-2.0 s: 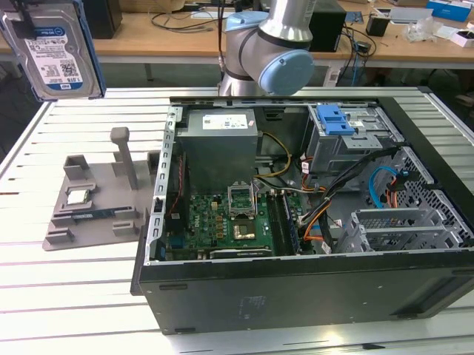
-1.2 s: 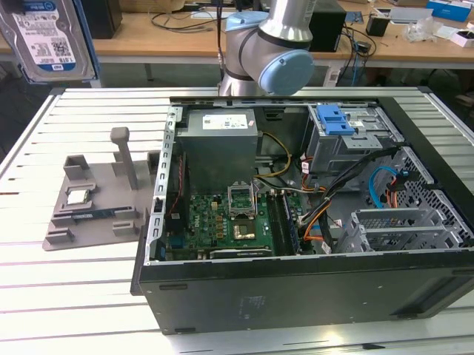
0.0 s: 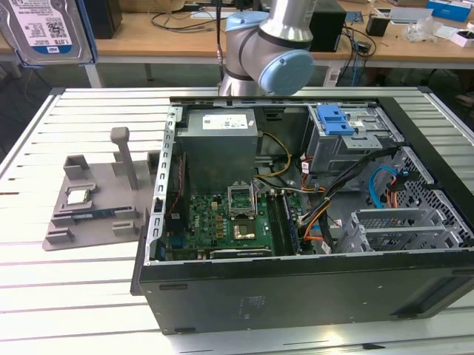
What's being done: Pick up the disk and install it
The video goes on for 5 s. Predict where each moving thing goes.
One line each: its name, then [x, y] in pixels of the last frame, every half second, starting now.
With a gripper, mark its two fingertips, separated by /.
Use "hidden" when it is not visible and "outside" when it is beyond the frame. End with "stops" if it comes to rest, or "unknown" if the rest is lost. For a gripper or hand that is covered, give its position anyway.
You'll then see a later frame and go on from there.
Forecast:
hard disk in blue caddy: [44, 16] [62, 16] [79, 16] [94, 16] [107, 16] [119, 16] [133, 16] [147, 16] [162, 16] [177, 16] [192, 16]

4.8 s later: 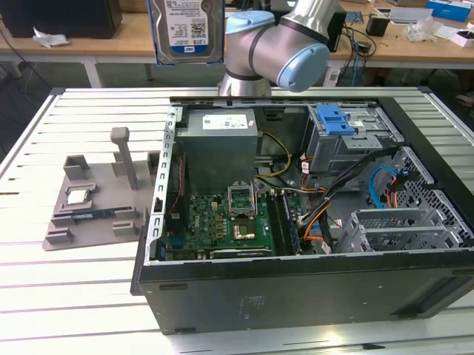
hard disk in blue caddy: [186, 16] [200, 16] [215, 16] [230, 16] [240, 16] [250, 16] [259, 16] [274, 16] [280, 16] stops

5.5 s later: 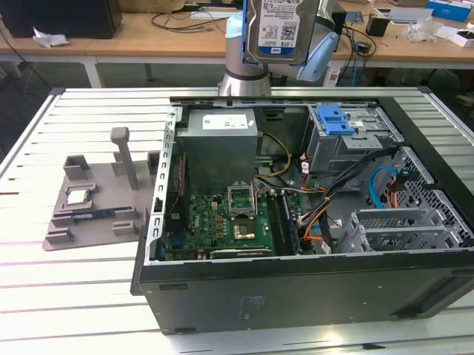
hard disk in blue caddy: [281, 16] [281, 17] [281, 19] [281, 26] [282, 32] [282, 38] [284, 47] [287, 55] [289, 60] [291, 64] [292, 68]
gripper: outside outside outside outside/[270, 5] [266, 7]/[269, 14] [266, 16]/[269, 23] [269, 26]/[272, 34] [272, 34]/[275, 43] [273, 39]/[277, 48] [275, 43]/[278, 53] [276, 46]/[279, 56]

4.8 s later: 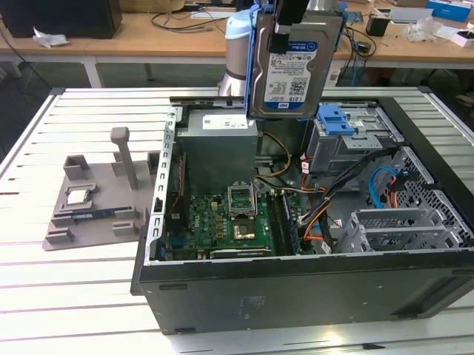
hard disk in blue caddy: [292, 67] [293, 71] [295, 76] [297, 80] [298, 83] [299, 87] [301, 91] [302, 95] [304, 99] [306, 103] [307, 108]
gripper: [275, 45]/[279, 54] [277, 49]/[280, 59] [278, 53]/[282, 64] [279, 57]/[283, 68] [280, 61]/[284, 72] [281, 64]/[285, 75] [283, 68]/[287, 80] [284, 72]/[288, 84] [285, 75]/[289, 87] [286, 79]/[291, 92] [288, 85]/[293, 99]

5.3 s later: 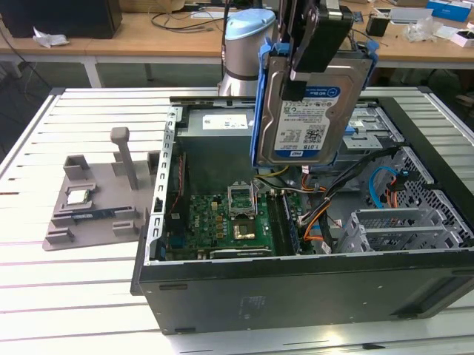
hard disk in blue caddy: [308, 110] [310, 115] [312, 120] [315, 126] [317, 131] [319, 137] [321, 143] [324, 149] [328, 154] [335, 158] [343, 161]
gripper: [289, 87]/[294, 101] [291, 92]/[296, 106] [292, 96]/[297, 111] [293, 101]/[299, 116] [295, 106]/[301, 122] [297, 112]/[303, 129] [299, 117]/[305, 134] [301, 124]/[307, 142] [303, 130]/[310, 149] [306, 137]/[313, 157] [312, 135]/[319, 156]

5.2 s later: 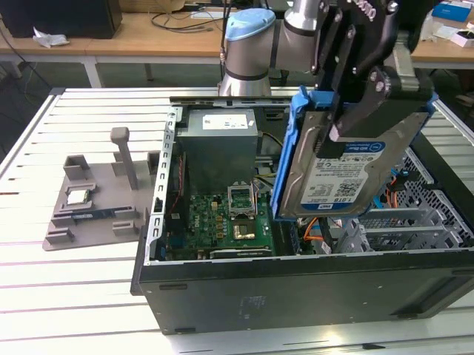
hard disk in blue caddy: [346, 162] [370, 161] [393, 161] [407, 161] [415, 162] [422, 162] [429, 162] [435, 163] [438, 163] [440, 164] [442, 165]
gripper: [322, 135]/[330, 155] [359, 135]/[369, 155] [369, 135]/[380, 155] [382, 136]/[393, 155] [392, 137]/[404, 156] [398, 137]/[411, 157] [406, 137]/[419, 157] [412, 137]/[426, 157] [416, 139]/[429, 158] stops

